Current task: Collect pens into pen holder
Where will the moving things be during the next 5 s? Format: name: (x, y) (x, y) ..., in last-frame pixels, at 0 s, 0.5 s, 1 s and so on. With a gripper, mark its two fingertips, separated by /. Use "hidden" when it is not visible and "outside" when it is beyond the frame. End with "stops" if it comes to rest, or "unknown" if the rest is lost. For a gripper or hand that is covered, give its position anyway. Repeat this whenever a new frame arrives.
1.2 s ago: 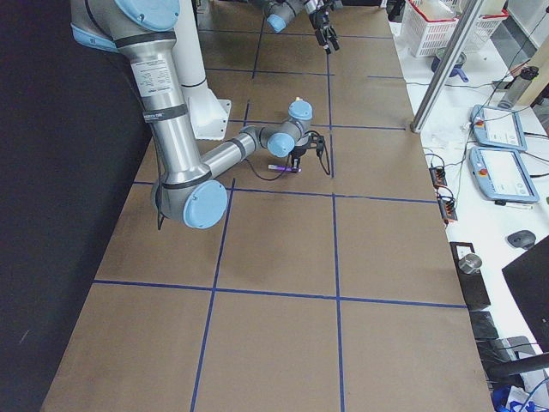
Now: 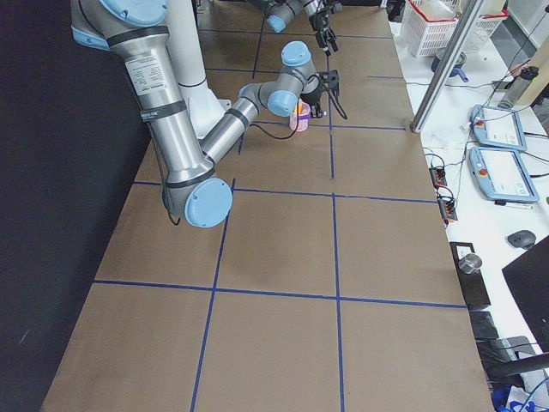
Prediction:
purple pen: (311, 116) (313, 93) (312, 88) (308, 94) (305, 99) (303, 104) (302, 108) stops
robot's left gripper: (335, 52)/(329, 56) (334, 52)/(328, 57) (334, 50)/(328, 55) (331, 49)/(326, 54) (328, 48)/(324, 53) (327, 48)/(324, 54) (327, 49)/(324, 54) (327, 49)/(323, 54) (329, 40)/(325, 46) (332, 28)/(328, 35) (329, 21)/(326, 29)
robot's right gripper: (317, 117)/(317, 120) (325, 86)/(326, 89) (318, 76)/(319, 79) (310, 81)/(311, 84) (311, 88)/(312, 91) (311, 93)/(312, 96) (307, 92)/(310, 98) (303, 84)/(311, 97) (313, 87)/(322, 102) (337, 130)/(347, 145) (334, 183)/(347, 202)

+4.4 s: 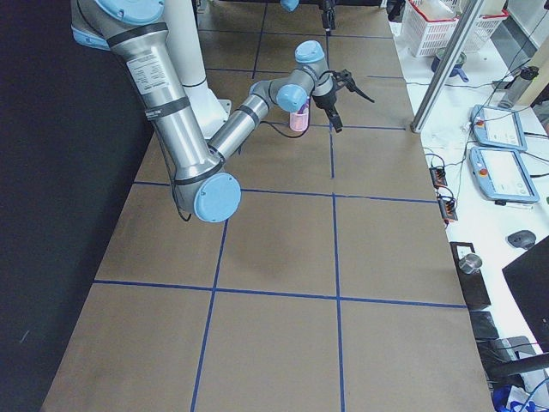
robot's left gripper: (332, 30)/(328, 36) (330, 23)/(327, 31) (326, 12)/(324, 20) outside/(315, 7) outside outside stops
robot's right gripper: (332, 119)/(341, 135) (339, 172)/(353, 188) (312, 216)/(319, 243) (307, 241)/(310, 269) (296, 259)/(295, 289) (291, 273)/(288, 304) stops

